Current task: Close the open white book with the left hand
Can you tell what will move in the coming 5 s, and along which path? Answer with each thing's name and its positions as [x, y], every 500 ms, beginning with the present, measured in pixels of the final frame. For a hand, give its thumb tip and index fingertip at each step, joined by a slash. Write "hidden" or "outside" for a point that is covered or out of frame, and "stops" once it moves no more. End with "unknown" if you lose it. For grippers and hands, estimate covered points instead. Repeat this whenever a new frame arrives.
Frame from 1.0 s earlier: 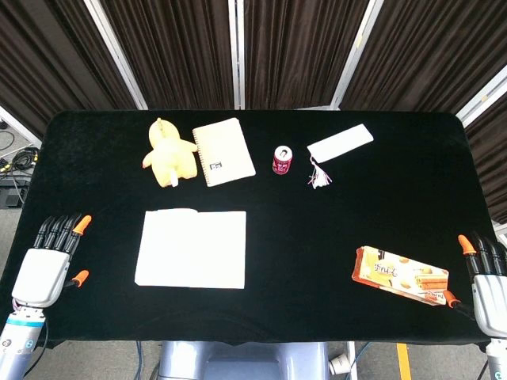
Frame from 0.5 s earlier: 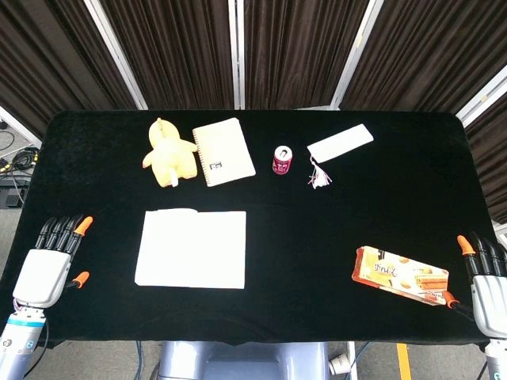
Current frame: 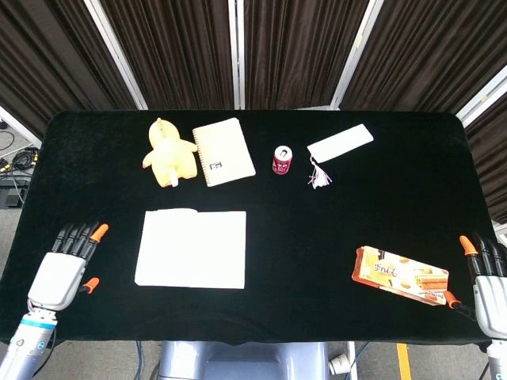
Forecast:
white book: [193, 249] [193, 249] [193, 249] [193, 249] [193, 249] [192, 249] [192, 247] [196, 242] [204, 237] [220, 241] [220, 244]
left hand: [97, 280]/[105, 226] [128, 292]/[146, 247] [148, 294]/[169, 254] [158, 289]/[178, 253] [158, 288]/[177, 251] [154, 287]/[172, 251] [152, 281]/[168, 246] [157, 274]/[172, 242] [169, 265]/[184, 237] [176, 261]/[188, 239] [140, 268]/[155, 234]
right hand: [446, 293]/[463, 237] [447, 293]/[465, 237] [448, 292]/[467, 237] [448, 292]/[468, 237] [448, 292]/[468, 237] [448, 293]/[468, 237] [448, 292]/[469, 237] stops

